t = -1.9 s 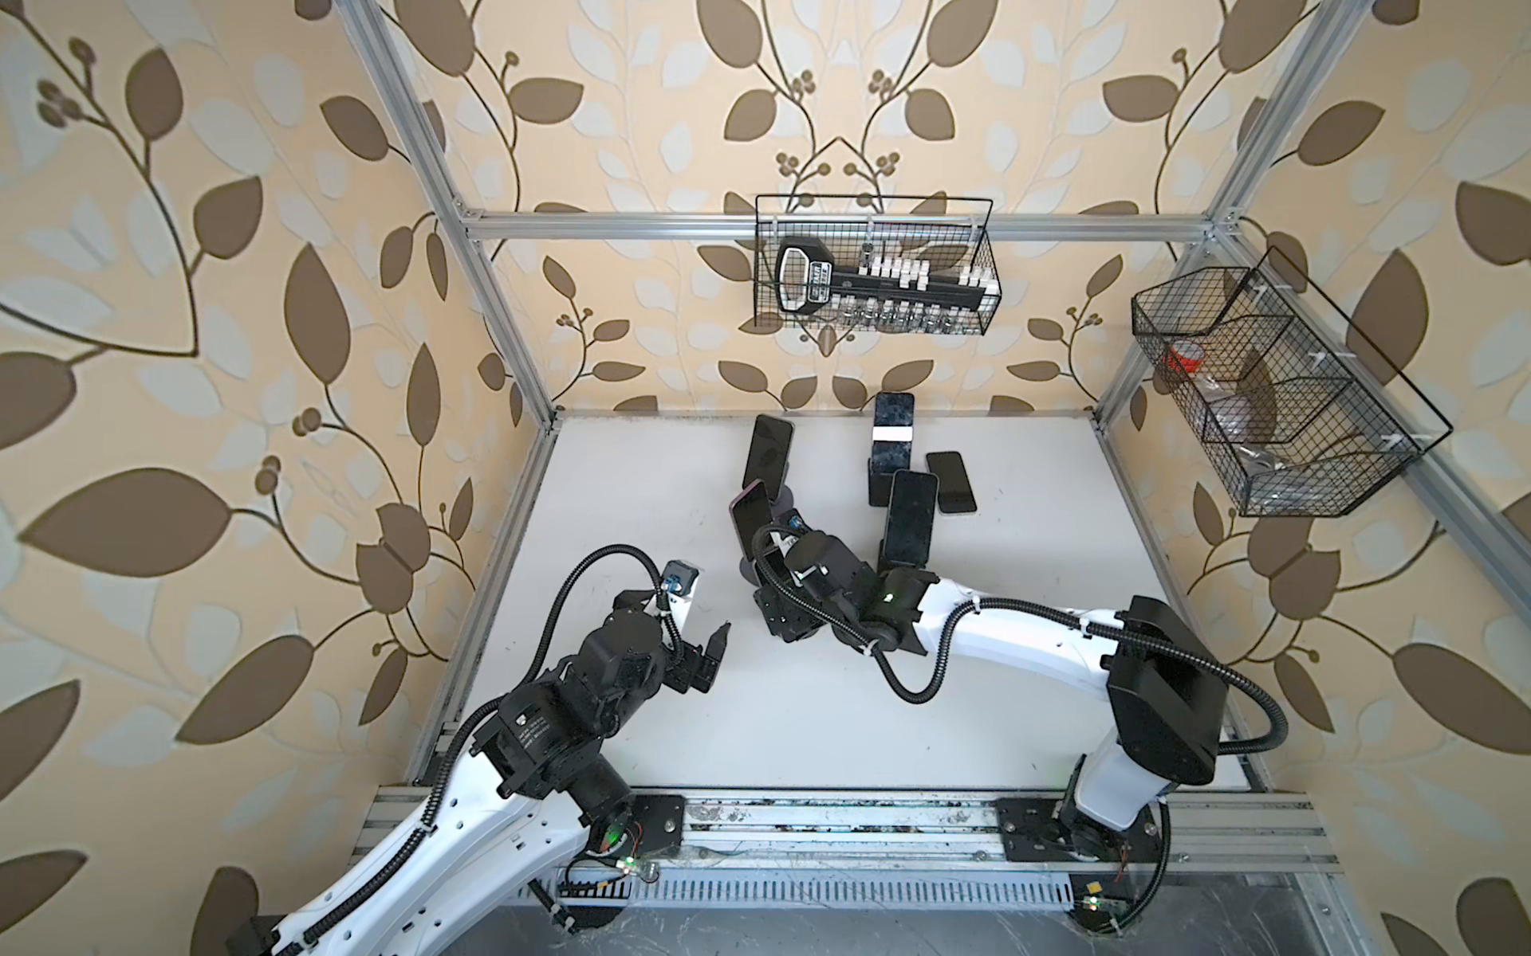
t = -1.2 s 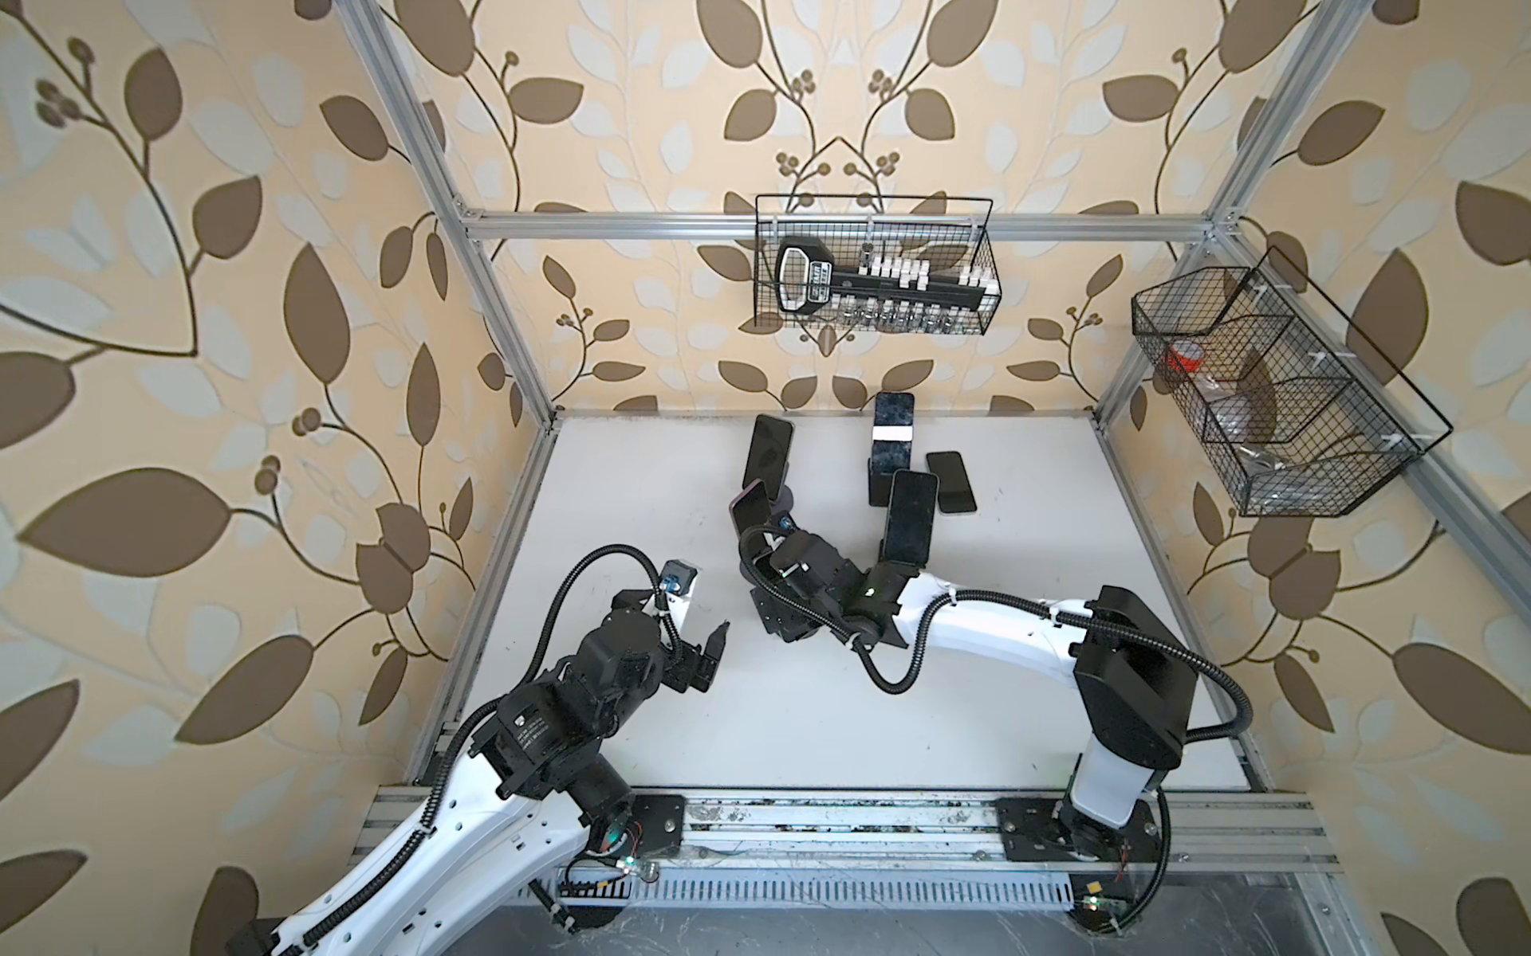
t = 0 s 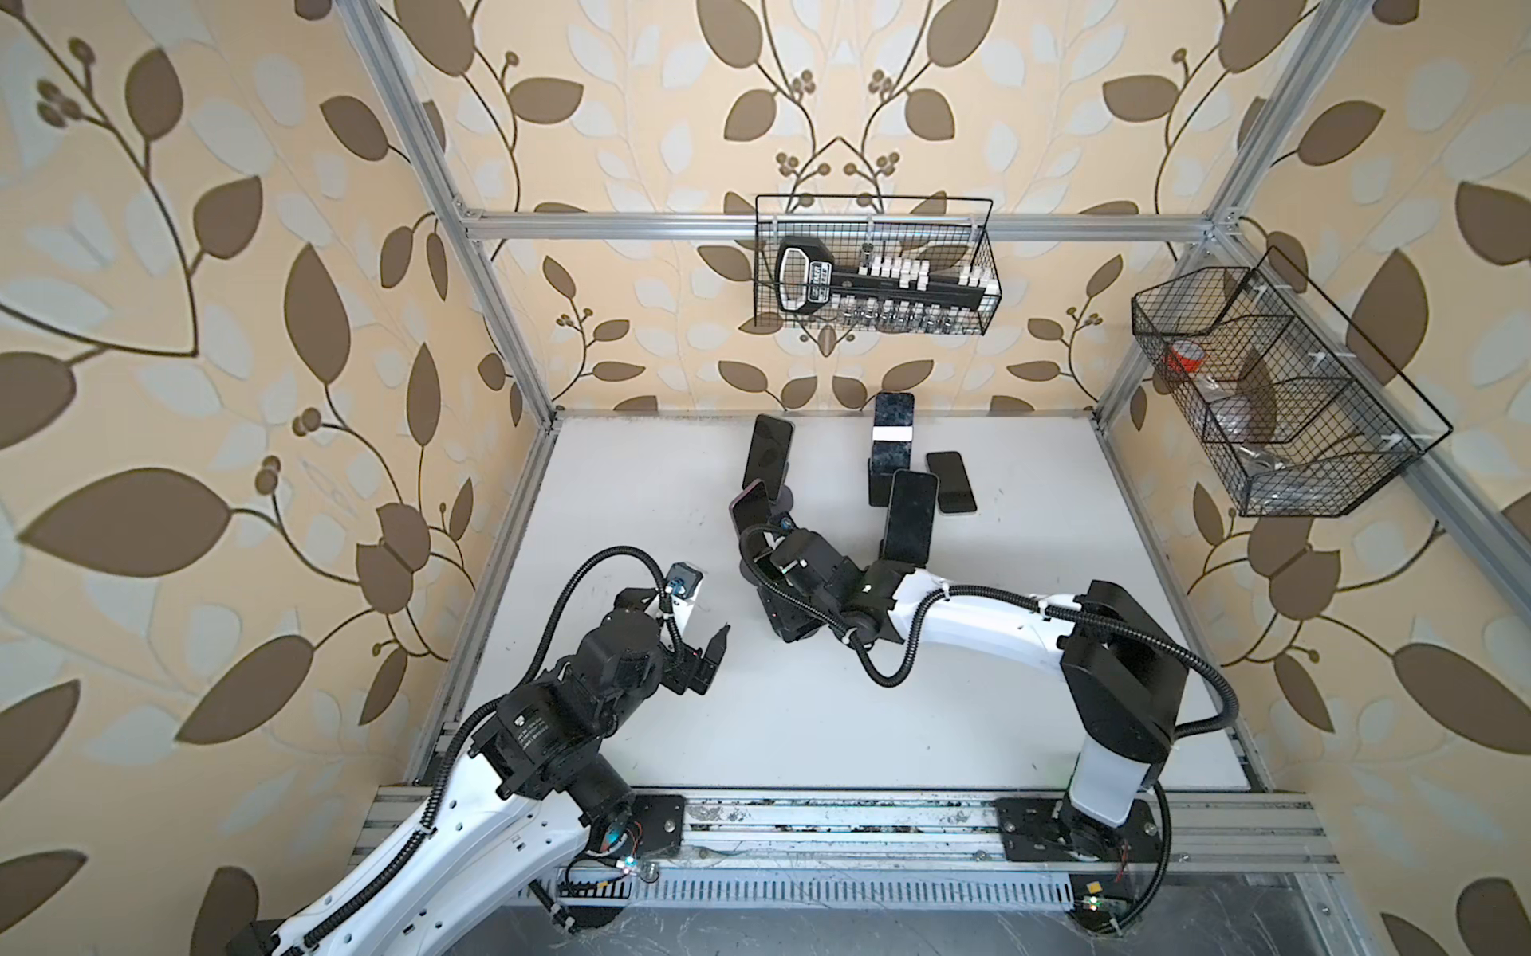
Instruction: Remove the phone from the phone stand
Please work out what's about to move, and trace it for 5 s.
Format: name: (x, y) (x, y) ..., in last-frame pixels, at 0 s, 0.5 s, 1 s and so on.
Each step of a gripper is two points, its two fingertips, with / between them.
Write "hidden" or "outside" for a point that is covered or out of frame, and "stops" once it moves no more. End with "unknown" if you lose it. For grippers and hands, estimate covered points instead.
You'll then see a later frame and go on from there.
black phone with green edge: (789, 600) (789, 600) (789, 595) (789, 589) (795, 582) (821, 562) (864, 528) (883, 517) (894, 506) (904, 492) (916, 477)
robot's left gripper: (665, 594)/(726, 630) (665, 594)/(726, 630) (664, 594)/(725, 631) (664, 594)/(725, 631) (666, 595)/(726, 632) (677, 602)/(736, 636) (726, 587)/(779, 628) (753, 575)/(799, 626) (770, 561)/(815, 613) (786, 548)/(831, 600) (804, 536)/(846, 588)
robot's right gripper: (763, 597)/(805, 575) (764, 597)/(805, 575) (767, 597)/(806, 574) (769, 592)/(807, 571) (769, 581)/(807, 560) (788, 572)/(827, 550) (841, 531)/(882, 513) (855, 529)/(896, 512) (874, 504)/(916, 489) (882, 496)/(924, 483) (885, 479)/(926, 470)

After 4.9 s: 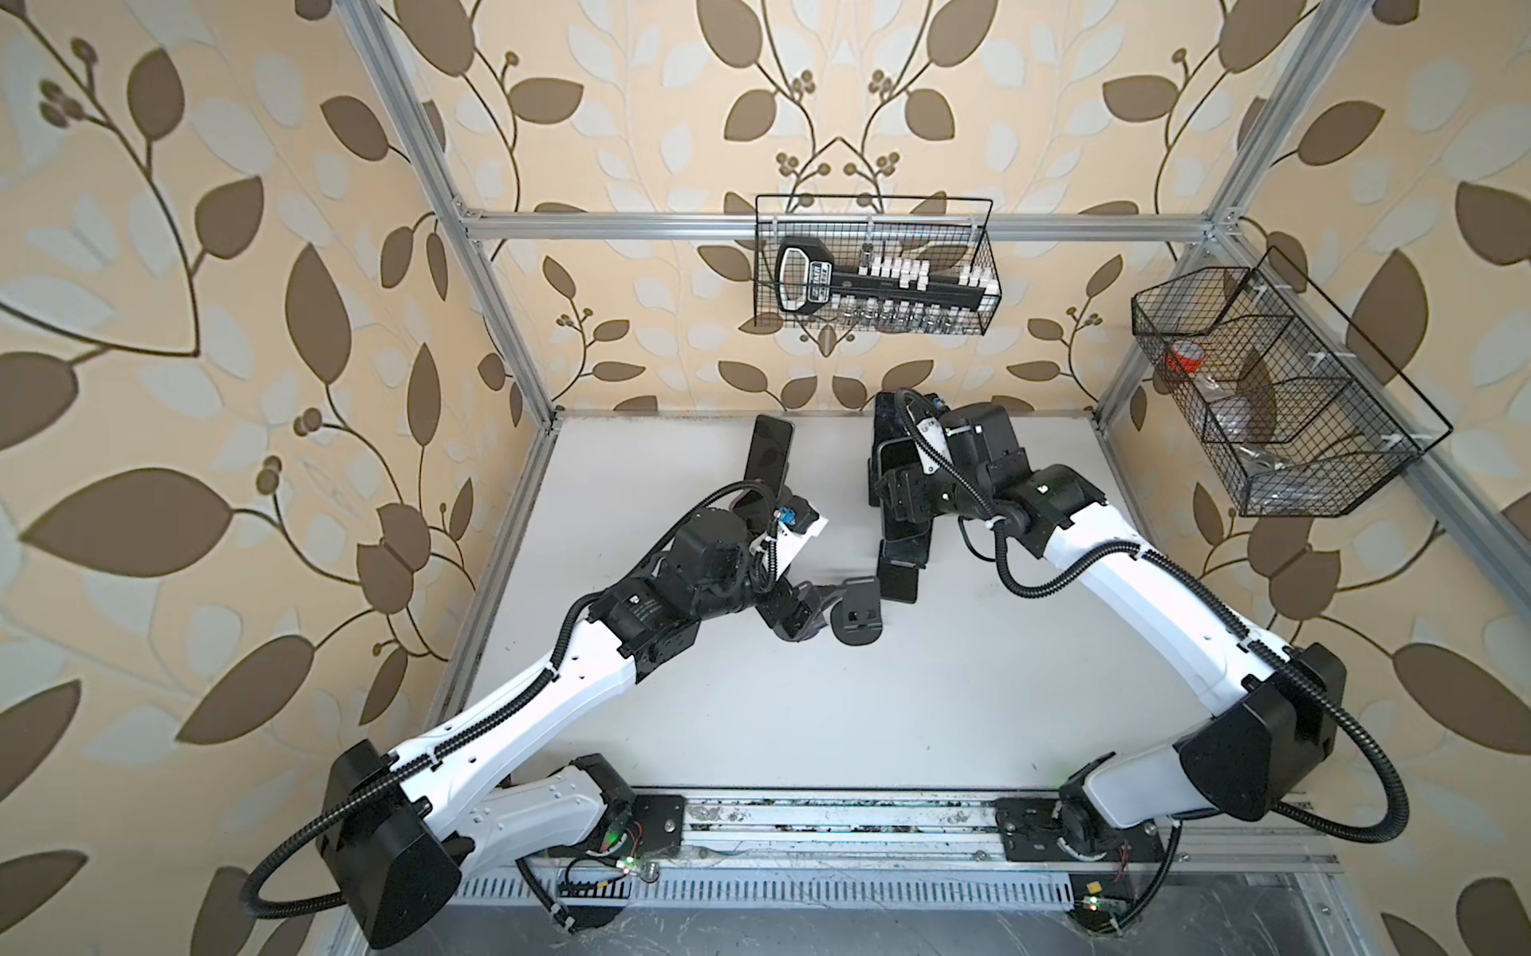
black phone with green edge: (904, 483) (962, 452) (1012, 454) (1018, 465) (1020, 472) (1015, 473) (1013, 475) (1011, 476) (1007, 476) stops
robot's left gripper: (800, 539)/(842, 591) (832, 511)/(873, 563) (864, 498)/(905, 544) (901, 482)/(944, 525) (917, 478)/(962, 514) (923, 483)/(967, 520) stops
robot's right gripper: (880, 487)/(921, 476) (939, 448)/(982, 445) (991, 446)/(1034, 450) (990, 465)/(1030, 469) (1009, 458)/(1049, 463) (999, 464)/(1038, 469) (997, 466)/(1035, 470) (994, 466)/(1031, 469) (991, 467)/(1027, 471) (984, 478)/(1019, 481) (979, 472)/(1012, 475)

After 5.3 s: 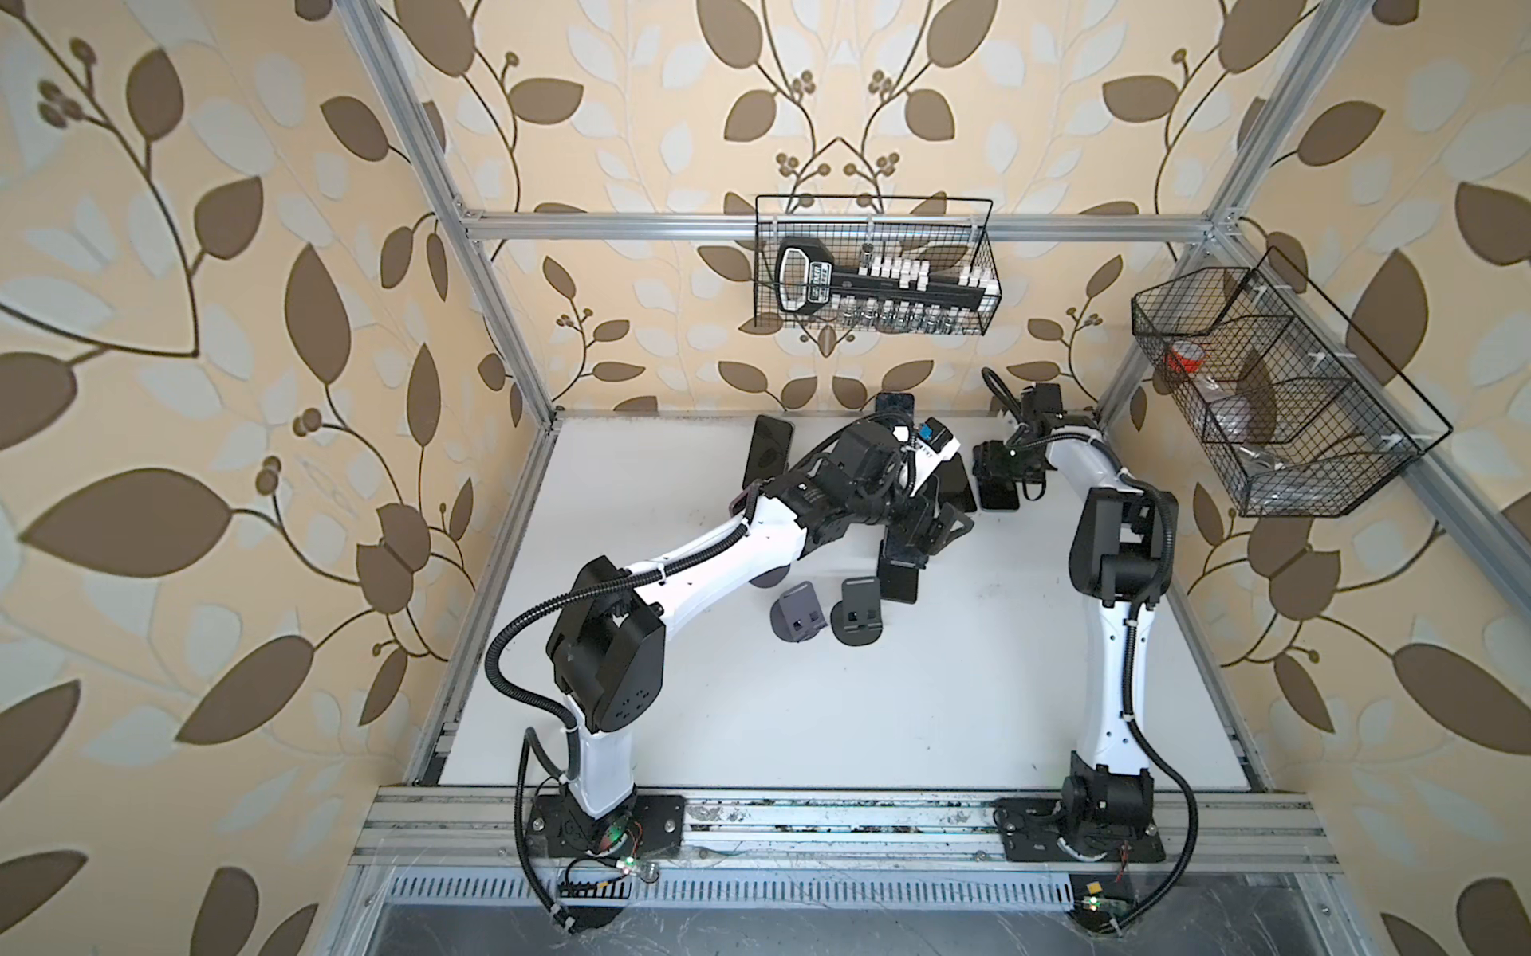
robot's left gripper: (929, 489)/(972, 526) (928, 490)/(971, 527) (928, 490)/(971, 527) (928, 491)/(971, 527) (928, 490)/(971, 527) (928, 490)/(971, 527) (916, 478)/(961, 517) (866, 486)/(916, 531) (794, 507)/(845, 566) (755, 532)/(807, 592) (711, 539)/(772, 590)
robot's right gripper: (977, 470)/(1010, 474) (976, 471)/(1010, 474) (974, 471)/(1010, 475) (972, 472)/(1008, 475) (971, 472)/(1008, 476) (975, 464)/(1019, 472) (973, 447)/(1019, 458) (938, 440)/(985, 450) (894, 430)/(945, 436) (859, 406)/(915, 406) (800, 421)/(856, 398)

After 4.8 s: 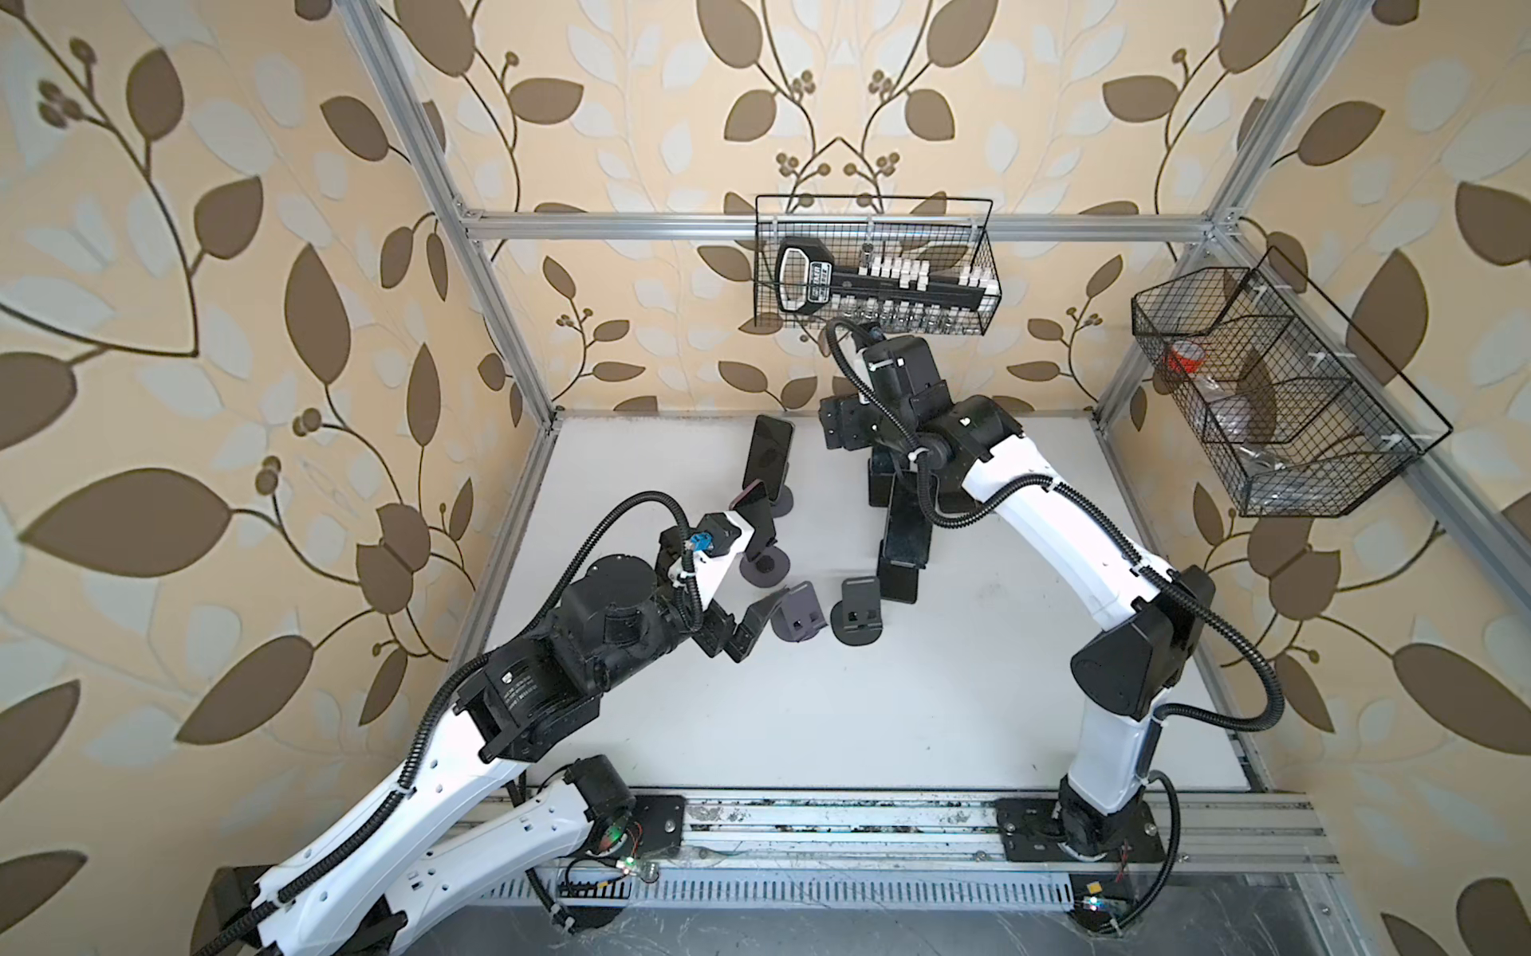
robot's left gripper: (729, 536)/(785, 592) (686, 543)/(751, 586) (671, 555)/(739, 584) (672, 563)/(740, 587) (691, 564)/(755, 597) (715, 564)/(772, 611) (718, 563)/(774, 611) (719, 563)/(775, 612) (745, 573)/(793, 630) (772, 588)/(810, 652) (779, 583)/(819, 644)
robot's right gripper: (822, 414)/(879, 402) (763, 448)/(808, 406) (762, 506)/(781, 445) (792, 551)/(804, 494) (798, 520)/(823, 472) (840, 462)/(898, 433) (850, 459)/(911, 440) (860, 458)/(924, 444) (873, 458)/(938, 454) (872, 463)/(923, 467) (868, 477)/(922, 482)

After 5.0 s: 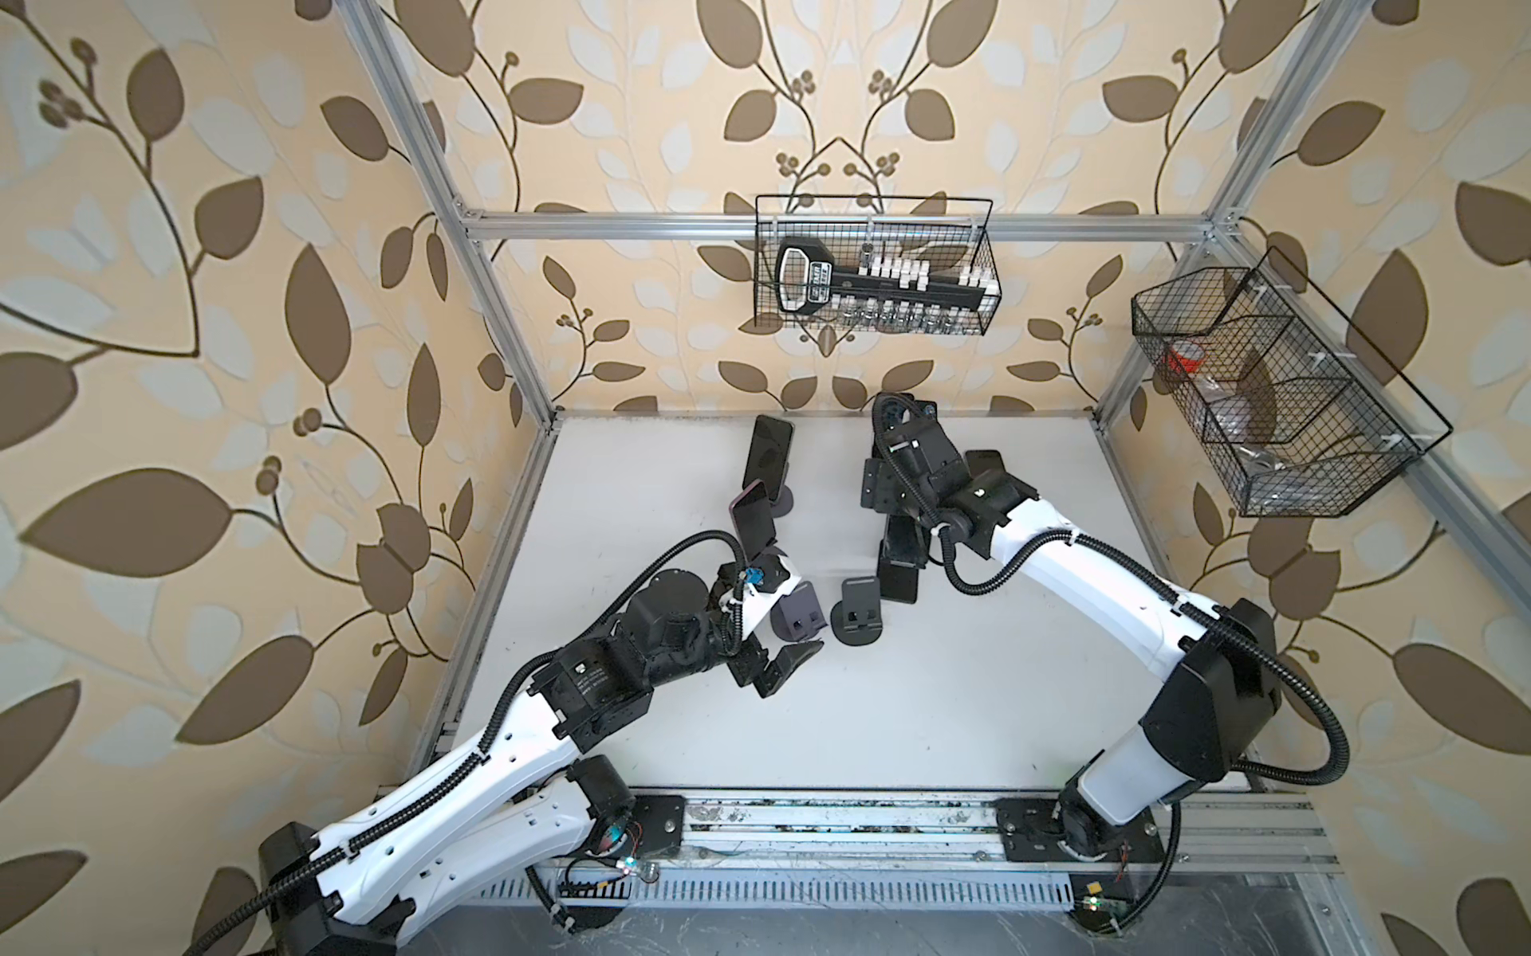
robot's left gripper: (779, 583)/(819, 644) (773, 565)/(818, 623) (772, 553)/(820, 607) (787, 544)/(835, 598) (802, 525)/(851, 574) (824, 497)/(873, 541) (815, 480)/(863, 520) (822, 491)/(867, 539) stops
robot's right gripper: (868, 477)/(922, 482) (875, 470)/(931, 475) (881, 468)/(937, 472) (880, 469)/(940, 471) (886, 477)/(945, 476) (899, 480)/(940, 480) (896, 489)/(959, 493) (890, 503)/(951, 509) (887, 502)/(943, 509) stops

